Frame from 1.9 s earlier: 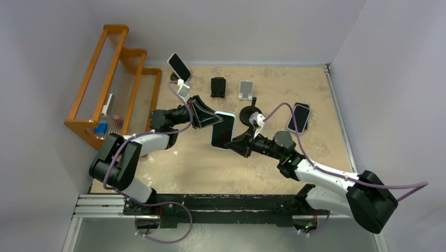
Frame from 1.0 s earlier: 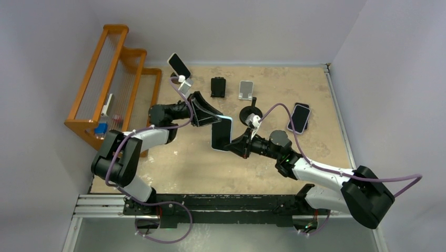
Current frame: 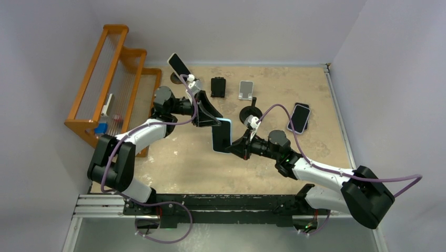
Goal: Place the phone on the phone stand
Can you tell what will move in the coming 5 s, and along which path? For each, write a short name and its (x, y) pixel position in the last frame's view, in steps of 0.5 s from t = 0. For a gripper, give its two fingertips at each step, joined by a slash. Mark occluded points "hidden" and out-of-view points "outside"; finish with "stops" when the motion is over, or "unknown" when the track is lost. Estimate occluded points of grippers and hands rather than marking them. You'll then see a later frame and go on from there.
phone in light blue case: (222, 136) (220, 116) (218, 97) (213, 77) (215, 80) (217, 82) (220, 81) stops
robot's left gripper: (223, 117)/(221, 122) (222, 120)/(221, 122) (221, 89)/(221, 91) (212, 64)/(212, 65) (214, 68)/(214, 69) (218, 69)/(218, 70) stops
robot's right gripper: (226, 147)/(226, 147) (223, 151)/(227, 144) (232, 133)/(245, 117) (226, 134)/(239, 120) stops

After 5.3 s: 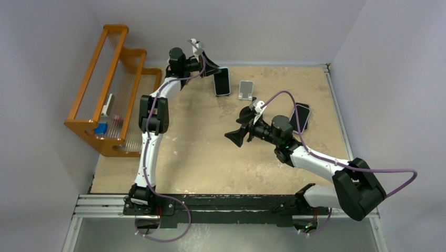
phone in light blue case: (222, 81) (222, 79) (222, 79) (222, 79) (220, 79) (215, 80) (209, 81) (202, 83) (193, 86) (183, 87) (177, 87)
black folding phone stand: (222, 86) (222, 86) (222, 86) (222, 86) (220, 86) (215, 87) (209, 88) (200, 91) (191, 94) (179, 95) (174, 95)
robot's left gripper: (221, 69)/(222, 70) (220, 76)/(222, 83) (220, 76)/(222, 84) (222, 79)/(223, 80) (219, 79)/(220, 81) (213, 79)/(214, 80) (208, 80)/(209, 81) (199, 83)/(201, 83) (189, 87)/(191, 87) (180, 88)/(182, 88) (172, 87)/(174, 87)

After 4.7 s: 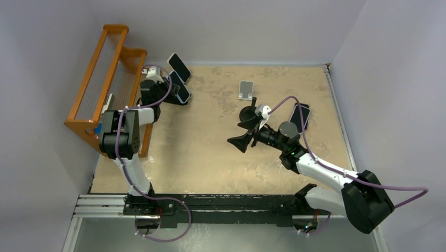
robot's left gripper: (175, 88)/(177, 87) (172, 87)/(174, 87) (171, 88)/(175, 87) (169, 90)/(173, 89) (166, 89)/(170, 88) (162, 83)/(167, 82) (165, 76)/(171, 76) (172, 67)/(178, 68) (179, 77)/(185, 78) (179, 81)/(183, 82) (183, 81)/(185, 82)

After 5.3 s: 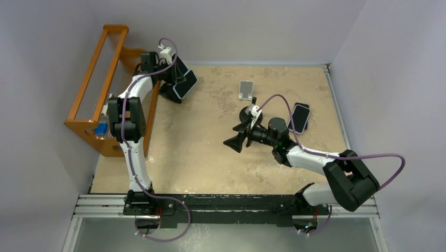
phone in light blue case: (185, 84) (185, 88) (185, 91) (186, 91) (188, 94) (191, 98) (192, 97) (194, 97) (190, 92) (179, 100) (175, 96)
robot's left gripper: (184, 78)/(186, 79) (182, 75)/(184, 75) (184, 86)/(186, 86) (185, 86)/(187, 86) (185, 85)/(189, 85) (187, 86)/(191, 86) (189, 87)/(191, 87) (195, 85)/(196, 85) (189, 79)/(190, 80) (172, 87)/(173, 87) (166, 87)/(167, 87)

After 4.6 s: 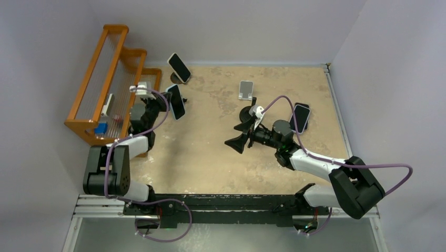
phone in light blue case: (176, 102) (174, 93) (174, 89) (175, 93) stops
robot's left gripper: (168, 91)/(170, 91) (166, 85)/(167, 85) (166, 80)/(167, 80) (166, 85)/(167, 85) (163, 86)/(167, 85) (162, 77)/(169, 79) (166, 81)/(171, 81) (168, 82)/(170, 82) (163, 79)/(164, 79) (164, 82)/(165, 82) (165, 82)/(167, 82)

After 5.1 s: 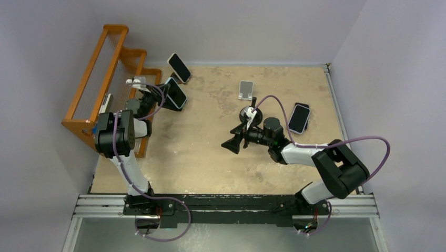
robot's left gripper: (167, 83)/(168, 83) (168, 83)/(170, 83) (166, 79)/(168, 80) (167, 80)/(169, 81) (168, 83)/(169, 84) (168, 84)/(171, 84) (169, 90)/(174, 91) (168, 96)/(174, 96) (169, 106)/(175, 105) (165, 108)/(172, 107) (170, 114)/(175, 114)

